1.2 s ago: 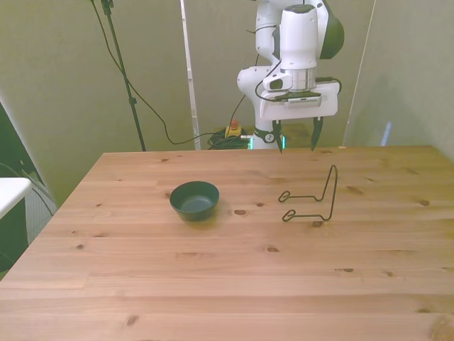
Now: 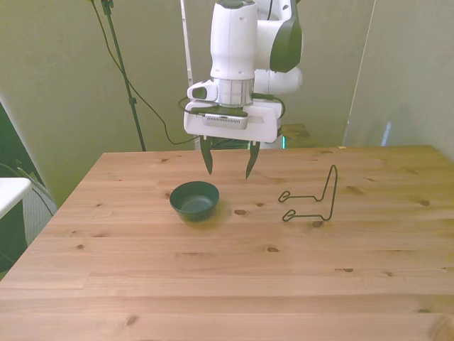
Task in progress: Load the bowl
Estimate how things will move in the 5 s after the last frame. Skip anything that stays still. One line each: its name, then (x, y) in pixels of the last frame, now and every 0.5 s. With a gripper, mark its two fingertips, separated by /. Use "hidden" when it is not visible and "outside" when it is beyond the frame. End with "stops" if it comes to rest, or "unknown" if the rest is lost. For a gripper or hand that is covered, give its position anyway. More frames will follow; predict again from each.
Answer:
dark green bowl: (194, 200) (194, 200) (194, 200) (194, 200) (195, 201) (196, 201) (205, 202) (239, 179) (259, 169) (280, 158) (294, 161)
gripper: (213, 170)/(246, 174) (199, 183)/(230, 190) (204, 197)/(234, 203) (205, 203)/(235, 210) (207, 204)/(236, 210) (218, 203)/(235, 207) (227, 204)/(231, 205) (263, 178)/(263, 178) (304, 126)/(304, 126) (302, 134)/(302, 134) (305, 144)/(305, 144)

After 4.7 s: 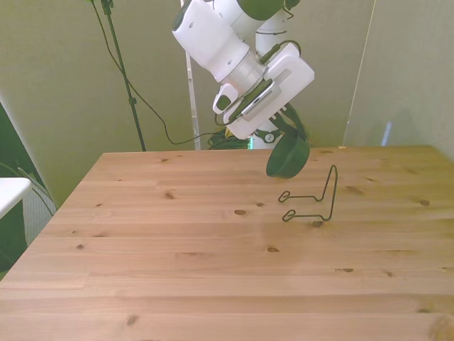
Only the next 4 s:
dark green bowl: (288, 154) (298, 165) (307, 173) (311, 180) (310, 185) (309, 188) (309, 190) stops
gripper: (303, 137)/(303, 137) (313, 146)/(313, 146) (319, 155)/(319, 155) (326, 164)/(326, 164) (320, 169)/(320, 169) (318, 173)/(318, 173) (319, 174)/(319, 174) (315, 177)/(318, 174) (315, 179)/(330, 169)

